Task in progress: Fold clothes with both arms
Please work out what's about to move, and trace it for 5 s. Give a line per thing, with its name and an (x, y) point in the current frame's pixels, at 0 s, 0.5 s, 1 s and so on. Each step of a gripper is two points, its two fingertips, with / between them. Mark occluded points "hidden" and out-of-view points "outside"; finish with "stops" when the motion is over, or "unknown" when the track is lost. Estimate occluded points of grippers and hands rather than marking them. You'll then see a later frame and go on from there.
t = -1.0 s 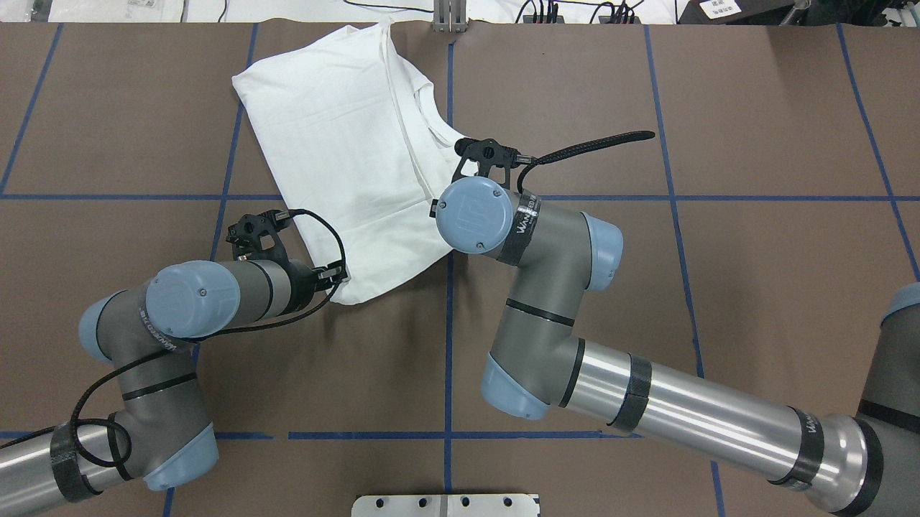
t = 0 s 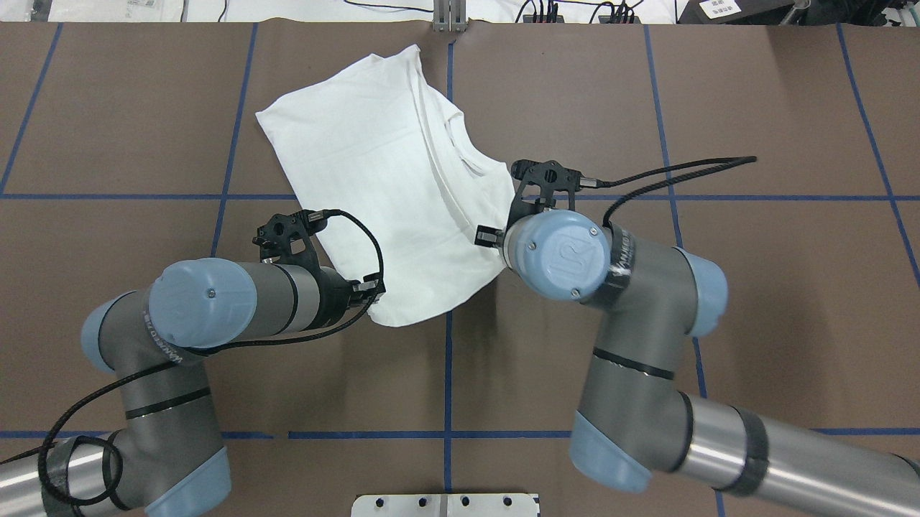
white shirt: (390, 187) (444, 278) (443, 296) (444, 273) (441, 267) (439, 261) (439, 258) stops
robot's left gripper: (374, 294)/(374, 294) (390, 374)/(391, 374) (380, 356)/(381, 356) (358, 234)/(359, 234) (354, 204)/(355, 204) (342, 191)/(359, 191) (275, 160)/(326, 174) (264, 155)/(314, 172) (262, 153)/(313, 170) (251, 148)/(303, 165) (93, 112)/(149, 144)
robot's right gripper: (507, 241)/(512, 242) (545, 332)/(550, 332) (540, 304)/(546, 305) (510, 236)/(515, 237) (492, 211)/(496, 211) (471, 185)/(494, 189) (432, 209)/(487, 217) (423, 221)/(471, 226) (475, 175)/(498, 177) (528, 115)/(538, 116) (657, 92)/(709, 87)

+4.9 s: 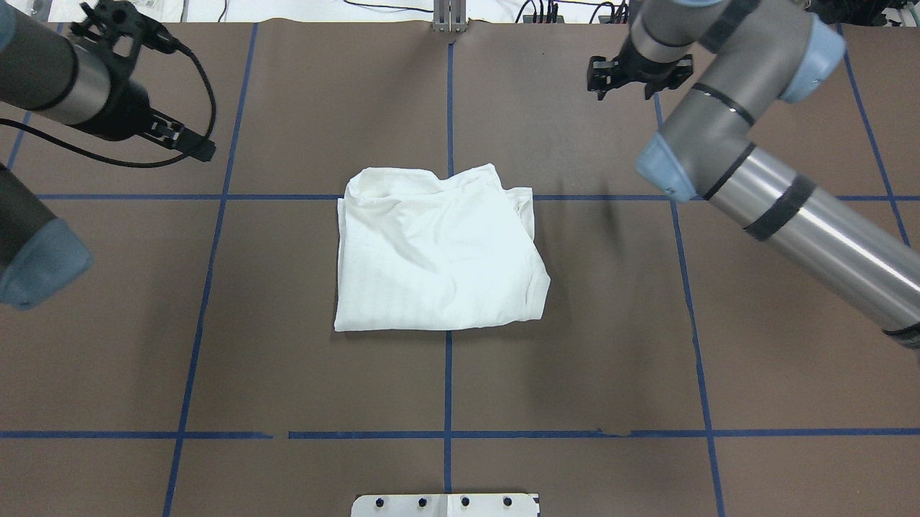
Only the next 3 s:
robot's left gripper: (149, 124)/(203, 151) outside outside outside outside stops
robot's right gripper: (608, 95)/(650, 93) (842, 111)/(898, 96) outside outside outside stops

